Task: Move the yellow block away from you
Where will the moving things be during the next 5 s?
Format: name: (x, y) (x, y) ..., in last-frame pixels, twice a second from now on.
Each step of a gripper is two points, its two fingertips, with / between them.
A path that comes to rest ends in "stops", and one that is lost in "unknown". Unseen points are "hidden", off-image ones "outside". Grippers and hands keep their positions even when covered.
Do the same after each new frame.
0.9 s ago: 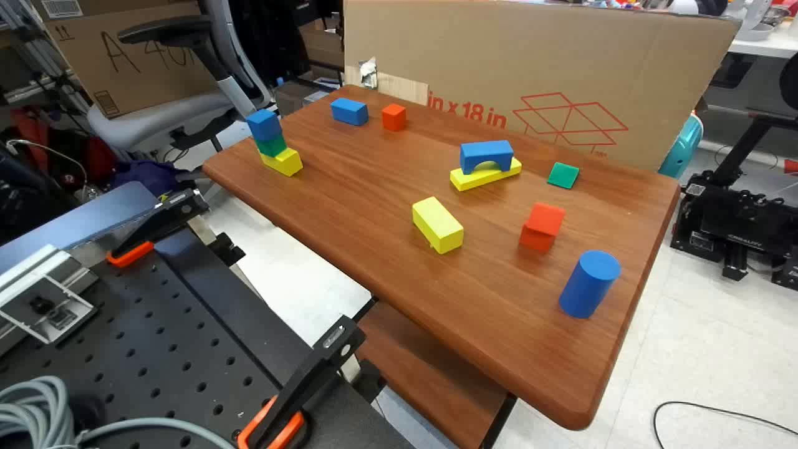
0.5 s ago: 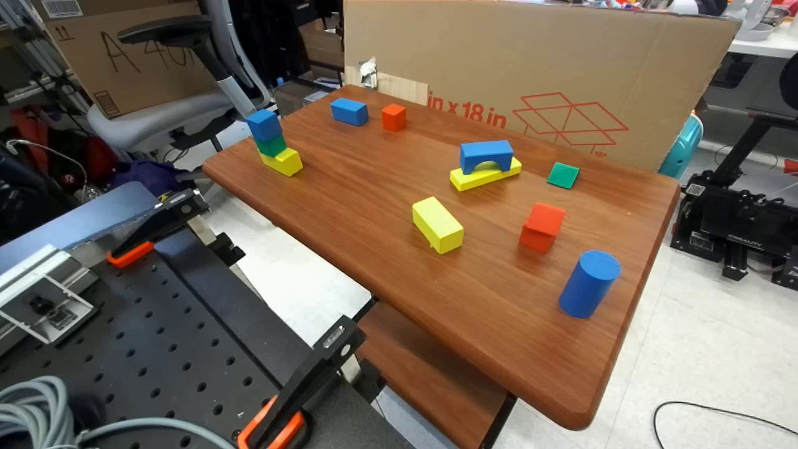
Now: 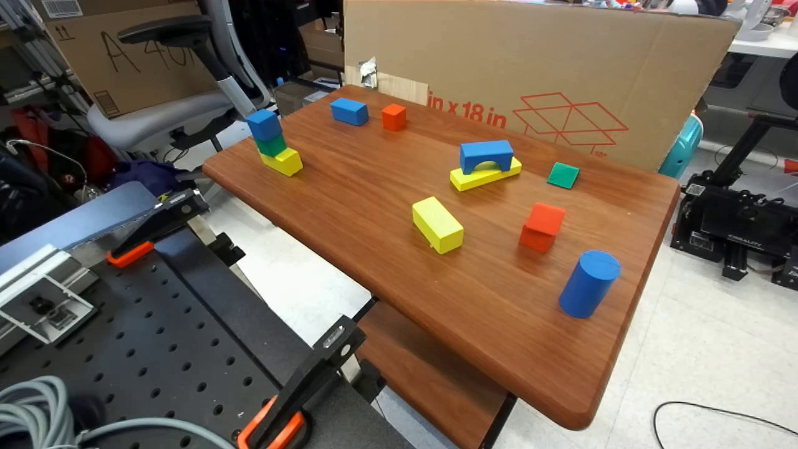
yellow rectangular block: (438, 224) (438, 224) (438, 224) (438, 224) (438, 224) (438, 224) (438, 224) (438, 224) (434, 221) (423, 194) (408, 152)
gripper: outside outside (380, 29)/outside (459, 124)/(396, 81) (468, 180)/(415, 134) (479, 209)/(428, 163) (465, 222)/(417, 177) (457, 238)/(409, 194) (458, 235)/(412, 195) (458, 227)/(427, 199) (443, 177)/(412, 152)

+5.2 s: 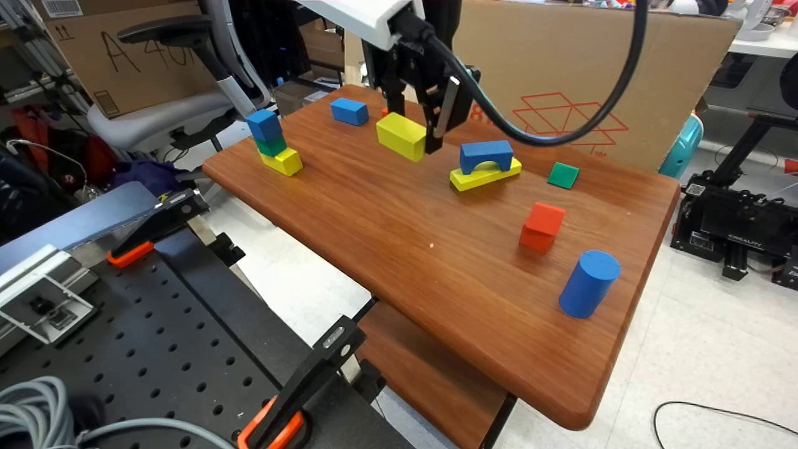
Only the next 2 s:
yellow rectangular block: (403, 136) (388, 130) (396, 155) (401, 165) (401, 165)
gripper: (431, 149)/(397, 127) (416, 142)/(382, 123) (421, 168)/(389, 149) (426, 174)/(391, 153) (423, 154)/(376, 126)

